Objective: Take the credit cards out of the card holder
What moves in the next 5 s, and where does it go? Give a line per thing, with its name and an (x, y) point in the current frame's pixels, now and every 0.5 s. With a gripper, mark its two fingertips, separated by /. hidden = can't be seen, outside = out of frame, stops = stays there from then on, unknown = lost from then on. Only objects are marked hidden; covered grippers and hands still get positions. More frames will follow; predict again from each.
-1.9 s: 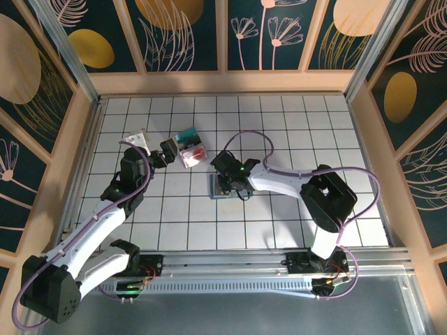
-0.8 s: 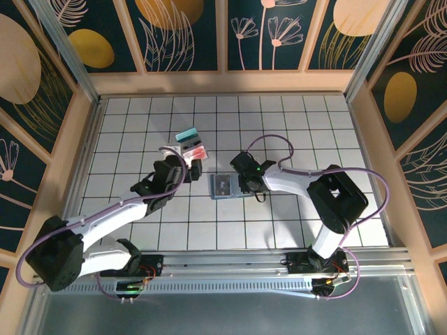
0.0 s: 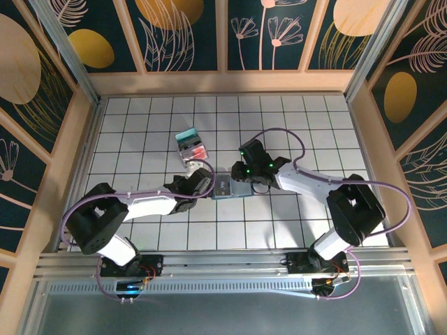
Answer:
black credit card: (222, 185) (223, 185) (223, 185) (223, 185) (223, 186) (223, 186) (223, 186) (224, 185) (227, 183) (229, 182) (234, 181)
robot's right gripper: (234, 172)/(240, 172) (228, 178)/(233, 179) (226, 180)/(231, 181) (225, 182)/(230, 182) (226, 182)/(230, 182) (226, 182)/(229, 182) (225, 183)/(228, 184) (227, 182)/(230, 183) (228, 180)/(230, 181) (232, 178)/(233, 178) (237, 179)/(237, 179)

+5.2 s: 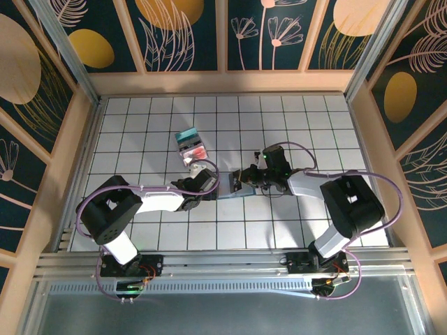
black credit card: (237, 181) (244, 173) (241, 161) (234, 154) (230, 151) (224, 146) (217, 140) hidden (189, 142) stops
robot's left gripper: (190, 183)/(213, 184) (192, 174)/(216, 173) (202, 156)/(222, 152) (218, 152)/(230, 151) (225, 150)/(231, 149) (225, 145)/(225, 145) (206, 134)/(206, 134) (191, 135)/(191, 135) (191, 138)/(191, 138) stops
robot's right gripper: (240, 178)/(240, 178) (248, 170)/(248, 170) (248, 159)/(248, 159) (240, 152)/(240, 152) (236, 150)/(236, 150) (235, 151)/(237, 151) (244, 152)/(254, 153) (252, 153)/(271, 158) (254, 152)/(274, 157) stops

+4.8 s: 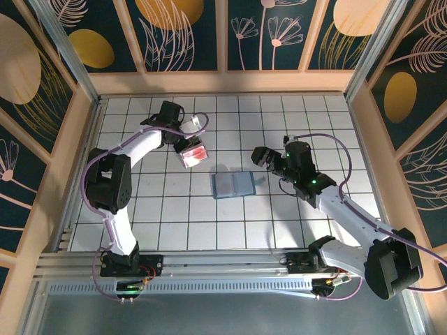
robot's left gripper: (191, 139)/(191, 139) (190, 137)/(191, 139) (187, 127)/(190, 130) (162, 116)/(186, 125) (144, 152)/(167, 145) (136, 152)/(158, 140) (137, 152)/(159, 140) (137, 151)/(159, 140) (139, 151)/(161, 140) (139, 149)/(161, 139) (139, 147)/(161, 137)
robot's right gripper: (255, 153)/(275, 159) (255, 153)/(275, 159) (245, 159)/(263, 161) (229, 172)/(240, 170) (219, 184)/(228, 181) (216, 188)/(228, 183) (220, 187)/(225, 185) (219, 187)/(227, 184) (218, 189)/(229, 185) (219, 188)/(227, 186) (223, 185)/(227, 184)

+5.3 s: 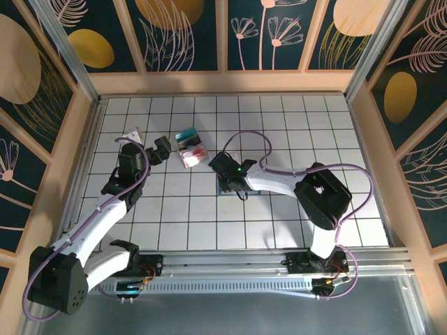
red and white credit card: hidden hidden (236, 181) (236, 181) (236, 181) hidden hidden hidden (226, 181) stops
robot's left gripper: (139, 146)/(162, 136) (139, 146)/(161, 136) (140, 144)/(162, 135) (140, 142)/(163, 133) (141, 143)/(163, 134) (140, 145)/(163, 135) (162, 152)/(185, 147) (162, 152)/(185, 146) (162, 152)/(185, 146) (162, 149)/(185, 143) (165, 151)/(189, 146)
robot's right gripper: (228, 182)/(233, 180) (238, 180)/(244, 178) (246, 177)/(251, 176) (260, 179)/(266, 178) (252, 173)/(257, 172) (231, 185)/(240, 182) (228, 188)/(238, 184) (232, 185)/(236, 184) (228, 183)/(230, 183) (235, 181)/(241, 180) (251, 180)/(259, 180)

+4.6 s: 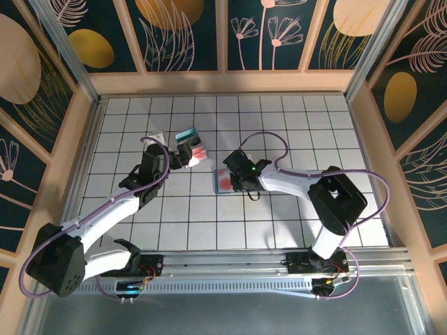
robot's left gripper: (161, 149)/(185, 143) (170, 152)/(194, 149) (187, 169)/(212, 170) (189, 175)/(213, 174) (190, 178)/(214, 177) stops
robot's right gripper: (238, 182)/(244, 181) (253, 180)/(261, 180) (262, 168)/(270, 169) (240, 171)/(246, 172) (228, 176)/(233, 176) (229, 179)/(234, 180) (227, 179)/(232, 179) (228, 178)/(232, 179) (228, 178)/(233, 179) (228, 178)/(232, 180) (226, 177)/(229, 178)

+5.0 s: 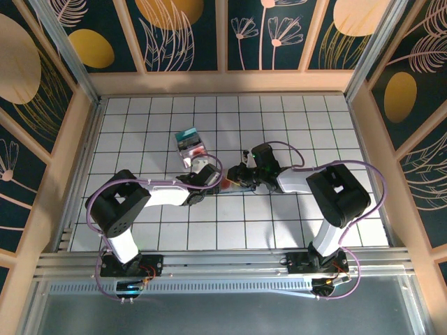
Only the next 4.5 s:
red and white credit card: (227, 181) (227, 180) (229, 179) (231, 178) (236, 177) (241, 175) (245, 167) (243, 156) (237, 146) (233, 144)
robot's left gripper: (192, 179)/(215, 179) (191, 179)/(214, 179) (191, 180)/(214, 179) (191, 180)/(214, 179) (191, 180)/(214, 179) (189, 181)/(213, 180) (192, 171)/(216, 168) (196, 155)/(216, 150) (215, 148)/(227, 146) (225, 145)/(230, 145)
robot's right gripper: (226, 177)/(229, 178) (226, 176)/(229, 177) (231, 173)/(234, 175) (235, 174)/(236, 174) (240, 175)/(240, 175) (245, 173)/(245, 173) (250, 165)/(250, 165) (250, 154)/(250, 154) (244, 145)/(244, 145) (240, 144)/(240, 144)

